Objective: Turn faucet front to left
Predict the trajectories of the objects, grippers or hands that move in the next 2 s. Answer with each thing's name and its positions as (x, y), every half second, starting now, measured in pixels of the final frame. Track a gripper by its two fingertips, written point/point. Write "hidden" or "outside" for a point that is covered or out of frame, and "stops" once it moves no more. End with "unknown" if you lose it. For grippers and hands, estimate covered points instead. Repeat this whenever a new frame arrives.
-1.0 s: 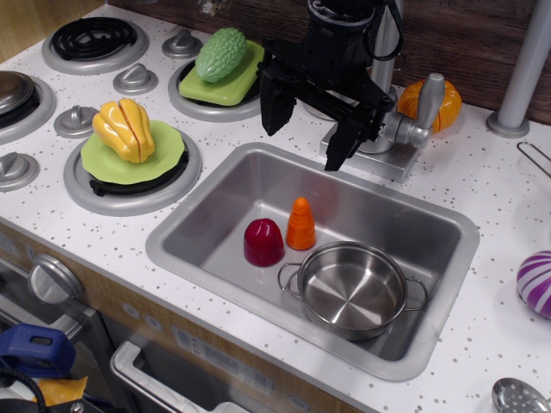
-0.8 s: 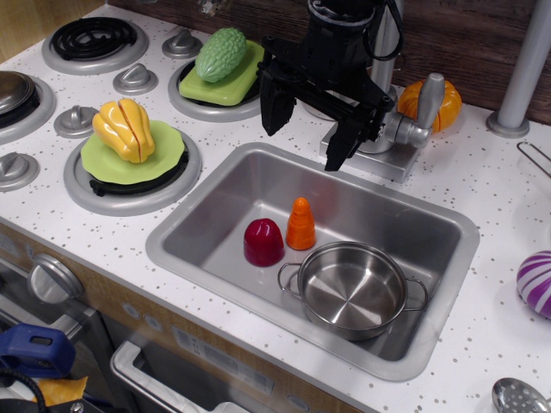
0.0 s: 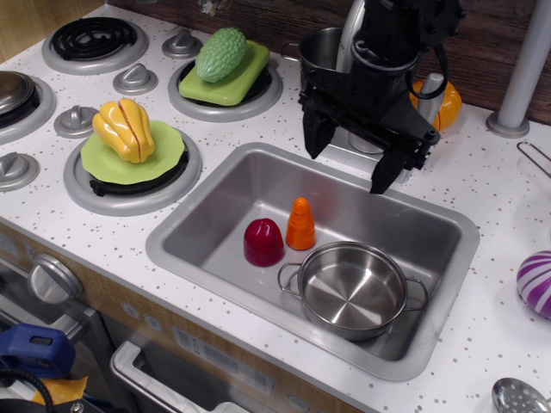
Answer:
gray curved faucet spout: (365, 41) (365, 41) (365, 41) (354, 34) (343, 27)
black robot gripper: (313, 157)/(376, 193) (340, 142)/(403, 176) (356, 127)/(420, 162) (337, 106)/(395, 143) (313, 87)/(363, 123)

